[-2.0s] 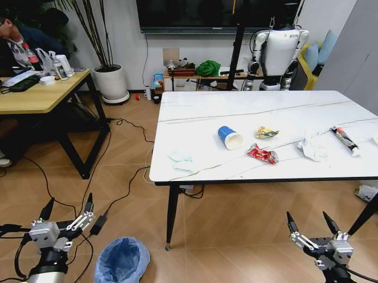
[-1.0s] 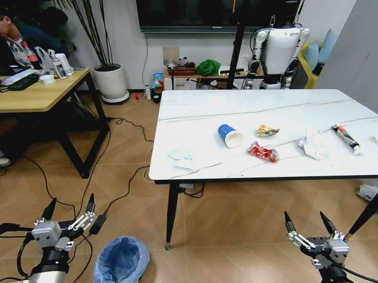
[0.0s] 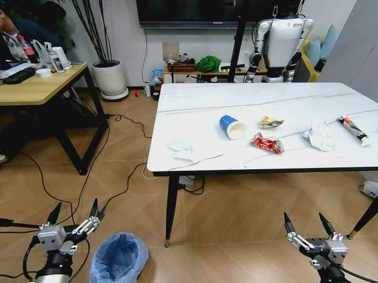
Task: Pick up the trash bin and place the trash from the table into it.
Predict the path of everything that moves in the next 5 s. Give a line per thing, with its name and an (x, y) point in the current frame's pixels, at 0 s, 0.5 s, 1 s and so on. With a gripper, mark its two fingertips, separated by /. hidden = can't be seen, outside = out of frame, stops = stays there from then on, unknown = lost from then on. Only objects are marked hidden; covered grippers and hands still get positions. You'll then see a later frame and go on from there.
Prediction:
trash bin with blue liner: (119, 261) (118, 260) (116, 259) (115, 258) (114, 256) (112, 255) (111, 254) (110, 253) (109, 251) (108, 250) (107, 249)
crushed red soda can: (267, 144) (269, 140) (271, 136) (273, 131) (275, 126) (277, 120) (280, 115) (282, 110) (285, 103) (288, 97) (291, 91)
blue paper cup: (233, 127) (234, 123) (235, 119) (236, 114) (237, 109) (238, 104) (239, 99) (241, 93) (242, 87) (244, 82) (246, 76)

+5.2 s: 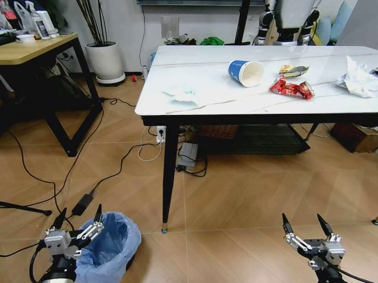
trash bin with blue liner: (106, 248) (105, 247) (103, 246) (102, 246) (102, 246) (102, 246) (103, 246) (104, 248) (109, 249) (115, 246) (123, 241)
crushed red soda can: (292, 88) (295, 80) (297, 76) stops
blue paper cup: (246, 73) (248, 65) (249, 61) stops
robot's left gripper: (67, 210)/(98, 206) (67, 210)/(98, 206) (62, 218)/(94, 214) (58, 241)/(86, 232) (50, 250)/(77, 239) (60, 247)/(78, 239) (69, 246)/(74, 244) (72, 246)/(72, 246) (76, 246)/(76, 246) (83, 239)/(83, 239) (86, 229)/(87, 229)
robot's right gripper: (315, 215)/(285, 215) (315, 215)/(285, 216) (308, 217)/(280, 218) (274, 228)/(250, 230) (276, 232)/(251, 234) (279, 230)/(254, 233) (279, 229)/(254, 231) (280, 228)/(255, 230) (280, 228)/(254, 230) (282, 228)/(257, 230) (289, 228)/(263, 229)

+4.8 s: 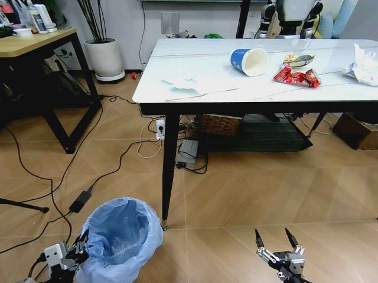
trash bin with blue liner: (120, 242) (126, 239) (124, 239) (122, 235) (127, 237) (138, 238) (145, 238) (148, 238) (150, 238) (155, 239) (158, 239)
crushed red soda can: (298, 77) (298, 77) (298, 77) (298, 77) (298, 77) (297, 79) (294, 84) (291, 92) (288, 99) (285, 106) (282, 112)
blue paper cup: (249, 62) (249, 62) (249, 62) (249, 62) (249, 62) (249, 64) (248, 69) (246, 77) (244, 83) (242, 90) (241, 96)
robot's left gripper: (86, 232)/(86, 232) (92, 226)/(92, 226) (92, 222)/(93, 222) (88, 217)/(89, 217) (93, 219)/(93, 219) (108, 224)/(108, 224) (111, 222)/(111, 222) (114, 223)/(114, 223) (115, 223)/(115, 223) (119, 223)/(119, 223) (124, 223)/(124, 223)
robot's right gripper: (283, 229)/(258, 231) (300, 227)/(273, 228) (300, 228)/(272, 230) (301, 230)/(273, 232) stops

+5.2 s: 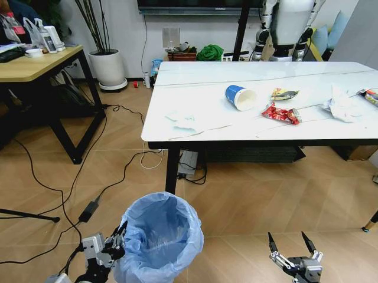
trash bin with blue liner: (159, 239) (159, 239) (163, 240) (166, 241) (166, 240) (167, 240) (168, 240) (168, 240) (168, 241) (167, 240) (162, 238)
crushed red soda can: (281, 114) (279, 120) (277, 125) (275, 129) (273, 134) (271, 139) (269, 143) (267, 147) (265, 151) (264, 154) (263, 155)
blue paper cup: (241, 98) (239, 103) (238, 108) (237, 113) (236, 117) (235, 122) (234, 126) (233, 130) (232, 134) (231, 137) (231, 138)
robot's left gripper: (124, 224)/(125, 224) (125, 223)/(125, 223) (128, 225)/(128, 225) (130, 225)/(130, 225) (131, 225)/(131, 225) (133, 226)/(133, 226) (132, 225)/(132, 225) (132, 225)/(132, 225) (132, 225)/(133, 225) (132, 225)/(132, 225) (126, 222)/(126, 222)

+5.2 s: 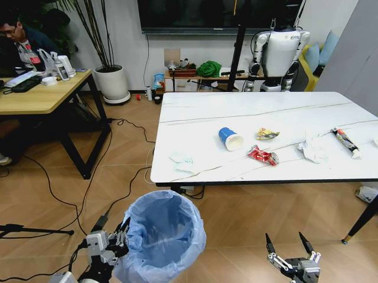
trash bin with blue liner: (161, 238) (161, 239) (168, 237) (188, 246) (185, 247) (180, 246) (176, 245) (175, 244) (173, 243) (183, 243) (186, 242)
crushed red soda can: (263, 155) (263, 155) (263, 155) (263, 155) (263, 155) (263, 155) (263, 155) (263, 154) (264, 152) (253, 142) (210, 184)
robot's left gripper: (127, 219)/(127, 219) (130, 218)/(130, 218) (134, 218)/(134, 218) (150, 233)/(150, 233) (145, 234)/(145, 234) (140, 234)/(140, 234) (138, 234)/(138, 234) (137, 233)/(137, 233) (136, 232)/(136, 232) (145, 231)/(146, 231) (149, 226)/(149, 226)
robot's right gripper: (297, 233)/(268, 235) (297, 234)/(268, 237) (315, 212)/(283, 216) (322, 158)/(294, 162) (302, 142)/(282, 145) (280, 150)/(263, 152) (280, 150)/(263, 152) (278, 154)/(265, 155) (276, 153)/(267, 154) (277, 137)/(267, 140) (219, 170)/(211, 182)

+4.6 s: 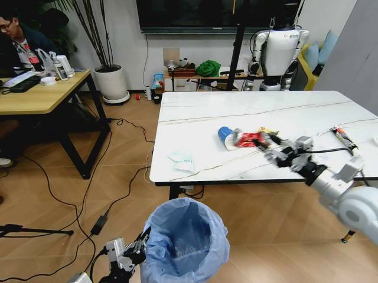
trash bin with blue liner: (185, 243) (186, 242) (193, 241) (192, 241) (187, 242) (182, 241) (177, 240) (172, 240) (170, 239) (170, 239) (176, 241)
crushed red soda can: (250, 139) (200, 195) (196, 216) (195, 231) (193, 246) (188, 245) (183, 245) (178, 244) (176, 243) (177, 244) (182, 245)
robot's left gripper: (147, 231)/(147, 231) (149, 227)/(149, 227) (155, 228)/(155, 228) (155, 228)/(155, 228) (149, 230)/(149, 230) (144, 230)/(144, 230) (138, 230)/(138, 230) (133, 229)/(133, 229) (132, 229)/(132, 229) (133, 229)/(133, 229) (137, 230)/(137, 230)
robot's right gripper: (270, 136)/(261, 140) (213, 181)/(206, 194) (207, 198)/(202, 214) (209, 196)/(201, 222) (227, 153)/(211, 169) (242, 139)/(224, 144) (239, 138)/(223, 139) (232, 138)/(216, 139) (229, 139)/(217, 139) (224, 138)/(222, 138) (226, 136)/(226, 136)

